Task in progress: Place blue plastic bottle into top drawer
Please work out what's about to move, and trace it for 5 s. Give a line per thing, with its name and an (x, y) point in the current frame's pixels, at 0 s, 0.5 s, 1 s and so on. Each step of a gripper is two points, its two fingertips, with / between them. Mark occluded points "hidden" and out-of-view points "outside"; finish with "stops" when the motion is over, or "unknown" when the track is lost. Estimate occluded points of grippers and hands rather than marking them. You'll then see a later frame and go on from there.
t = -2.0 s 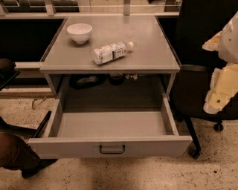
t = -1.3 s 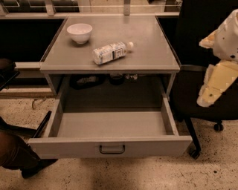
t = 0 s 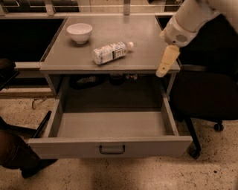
plastic bottle with blue and white label: (112, 52) (112, 52) (112, 52) (112, 52) (112, 52) (112, 52) (112, 52) (111, 51) (113, 45) (118, 40) (123, 42)
robot gripper: (160, 75)/(161, 35) (144, 75)/(141, 40) (139, 75)/(134, 42) (131, 71)/(125, 39) (122, 66)/(112, 35) (117, 65)/(106, 34) (113, 64)/(104, 37) (110, 59)/(105, 42) (112, 53)/(108, 37) (116, 49)/(112, 32) (120, 52)/(118, 32)

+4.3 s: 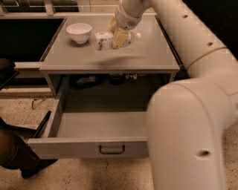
plastic bottle with blue and white label: (116, 40) (121, 42) (126, 44) (130, 54) (134, 81) (134, 90) (135, 99) (134, 105) (133, 108) (132, 110) (133, 111)
robot gripper: (115, 48)/(110, 32) (119, 51)/(116, 32) (123, 54)/(122, 32) (127, 64)/(127, 41) (130, 90)/(132, 69) (131, 98)/(132, 78) (131, 106)/(133, 88) (131, 113)/(133, 96) (129, 115)/(131, 98) (127, 116)/(129, 100) (126, 117)/(129, 101)

